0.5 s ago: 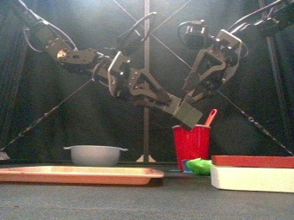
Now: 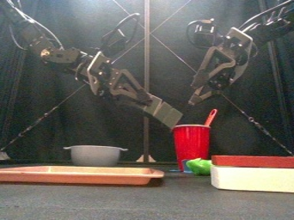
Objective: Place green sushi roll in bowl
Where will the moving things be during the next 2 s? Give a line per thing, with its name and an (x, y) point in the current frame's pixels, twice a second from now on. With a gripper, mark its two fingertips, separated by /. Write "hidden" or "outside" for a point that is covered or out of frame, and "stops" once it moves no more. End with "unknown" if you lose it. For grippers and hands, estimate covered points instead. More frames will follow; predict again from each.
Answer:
green sushi roll: (162, 111) (121, 113) (110, 126) (108, 137) (108, 137)
left gripper: (151, 102)/(147, 109) (113, 105)/(109, 111) (103, 118)/(100, 123) (102, 130)/(98, 135) (102, 130)/(98, 135)

